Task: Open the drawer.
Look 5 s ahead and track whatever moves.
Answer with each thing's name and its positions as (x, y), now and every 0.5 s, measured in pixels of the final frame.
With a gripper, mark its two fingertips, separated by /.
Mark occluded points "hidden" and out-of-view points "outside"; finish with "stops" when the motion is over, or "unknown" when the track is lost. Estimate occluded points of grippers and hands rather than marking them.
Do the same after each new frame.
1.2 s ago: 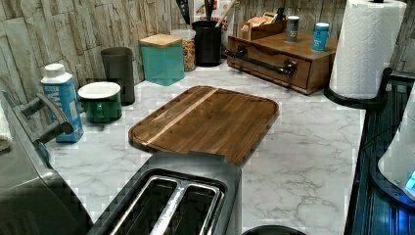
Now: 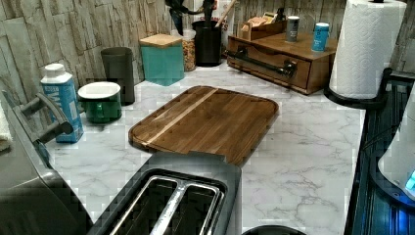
robot gripper: (180, 34)/(207, 27) (210, 44)/(236, 38) (228, 39)/(252, 33) (231, 38)/(254, 32) (228, 47)/(249, 39) (234, 61)/(253, 49) (237, 66)/(255, 54) (236, 70)/(255, 58) (236, 74)/(255, 61) (233, 75)/(253, 63) (232, 78)/(252, 66)

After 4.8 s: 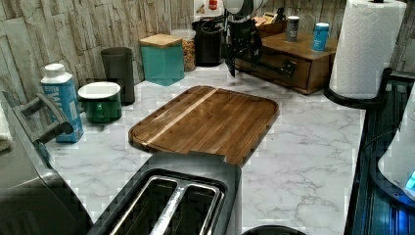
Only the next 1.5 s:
wooden drawer with black handle: (267, 64) (266, 65) (259, 68) (251, 72)
robot gripper: (233, 77)/(253, 65) (230, 79)/(250, 67) (217, 82)/(238, 71) (197, 87)/(221, 76)

